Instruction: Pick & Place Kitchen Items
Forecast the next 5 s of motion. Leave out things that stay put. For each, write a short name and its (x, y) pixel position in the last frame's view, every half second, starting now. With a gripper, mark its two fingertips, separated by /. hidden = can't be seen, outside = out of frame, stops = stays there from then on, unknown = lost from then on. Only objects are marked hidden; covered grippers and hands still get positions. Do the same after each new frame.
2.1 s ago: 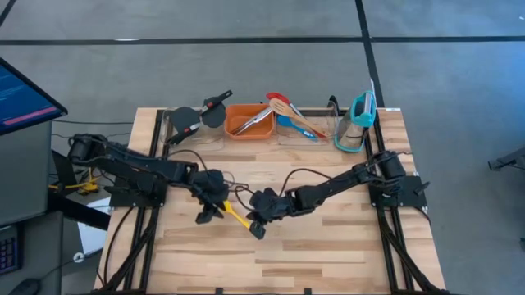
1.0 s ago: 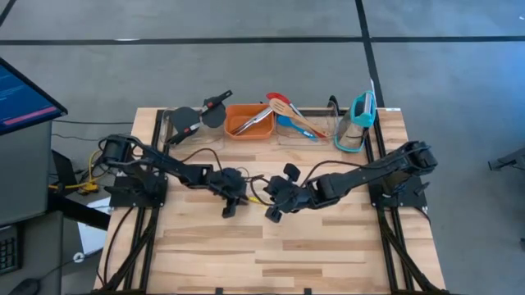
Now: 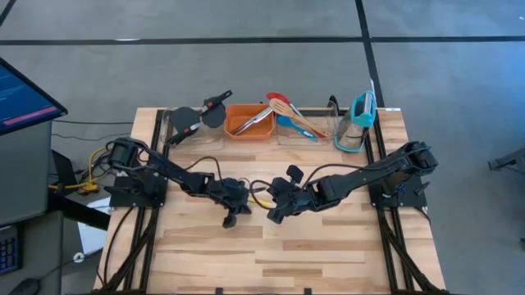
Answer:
yellow spoon: (254, 201) (256, 201) (258, 195) (258, 190) (255, 190) (250, 190) (248, 189) stops
robot's left gripper: (250, 212)/(250, 212) (258, 217)/(258, 217) (269, 208)/(269, 208) (270, 198)/(270, 198) (262, 196)/(262, 197) (235, 185)/(235, 186) (229, 191)/(229, 191) (231, 190)/(231, 191) (233, 182)/(233, 182) stops
robot's right gripper: (267, 190)/(267, 190) (267, 190)/(267, 190) (267, 190)/(267, 190) (267, 190)/(267, 190) (269, 190)/(269, 190) (271, 199)/(271, 199) (271, 195)/(271, 195) (271, 194)/(271, 194) (271, 194)/(271, 194) (265, 203)/(265, 203) (262, 202)/(262, 202)

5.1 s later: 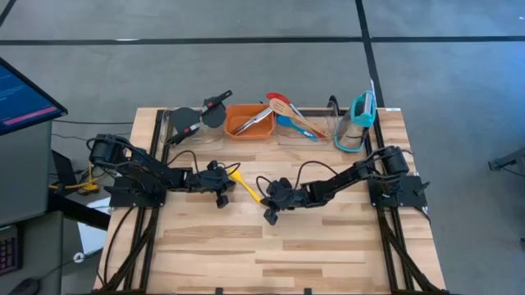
yellow spoon: (246, 187) (246, 186) (245, 185) (247, 184) (252, 180) (250, 181) (249, 182) (248, 182) (251, 176) (260, 167) (266, 165)
robot's left gripper: (235, 183)/(235, 183) (235, 183)/(235, 183) (246, 198)/(246, 198) (263, 200)/(263, 200) (268, 190)/(268, 190) (258, 182)/(258, 183) (232, 177)/(232, 177) (231, 174)/(231, 175) (231, 172)/(231, 172) (230, 163)/(230, 163) (232, 171)/(232, 171)
robot's right gripper: (260, 202)/(260, 202) (260, 203)/(260, 203) (256, 198)/(256, 198) (264, 187)/(264, 187) (266, 190)/(266, 190) (271, 192)/(271, 192) (266, 188)/(266, 188) (269, 184)/(269, 184) stops

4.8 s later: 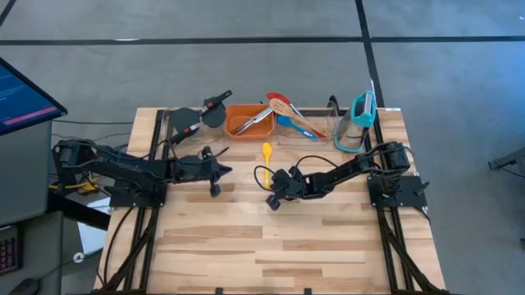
yellow spoon: (267, 165) (265, 165) (265, 165) (266, 165) (266, 165) (265, 165) (264, 165) (265, 168) (263, 170) (257, 174) (253, 176)
robot's right gripper: (271, 186)/(271, 186) (264, 183)/(264, 183) (265, 165)/(265, 165) (262, 163)/(262, 163) (261, 167)/(267, 163) (260, 172)/(268, 167) (268, 168)/(269, 168) (269, 171)/(270, 170) (271, 162)/(271, 161) (276, 156)/(276, 156) (263, 172)/(263, 172)

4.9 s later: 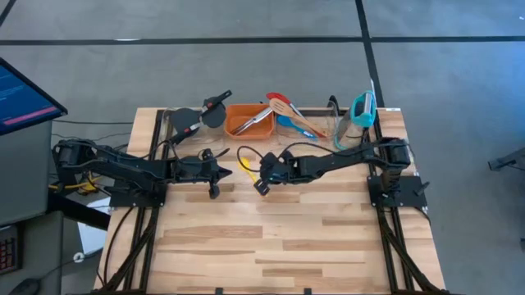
robot's right gripper: (263, 171)/(263, 171) (261, 185)/(264, 182) (259, 190)/(264, 184) (262, 190)/(265, 187) (268, 183)/(270, 181) (268, 182)/(270, 180) (266, 181)/(268, 179) (266, 179)/(266, 179) (263, 182)/(263, 182) (262, 189)/(262, 189) (260, 189)/(260, 189)

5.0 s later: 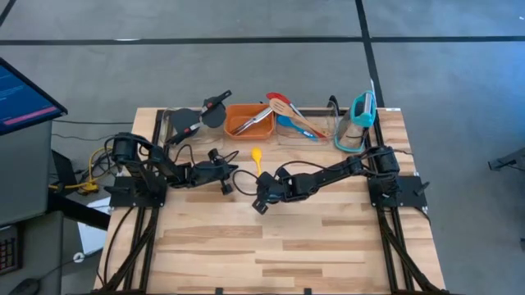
robot's right gripper: (260, 189)/(260, 189) (259, 190)/(259, 190) (264, 189)/(264, 189) (272, 176)/(272, 176) (273, 174)/(273, 174) (275, 173)/(275, 173) (276, 175)/(276, 175) (277, 169)/(277, 169) (277, 165)/(277, 165) (277, 165)/(277, 165) (279, 173)/(279, 173)

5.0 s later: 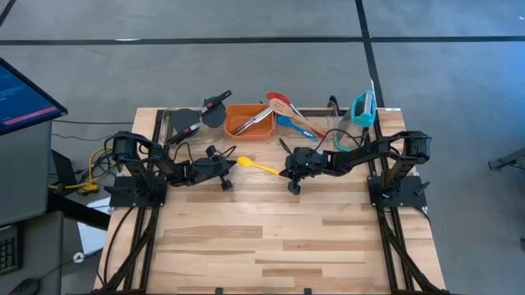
robot's left gripper: (236, 162)/(236, 162) (236, 162)/(236, 162) (236, 162)/(236, 162) (236, 162)/(236, 162) (244, 161)/(244, 161) (241, 161)/(241, 161) (241, 162)/(241, 162) (240, 162)/(240, 162) (237, 157)/(239, 159) (235, 161)/(242, 160) (245, 157)/(251, 158)

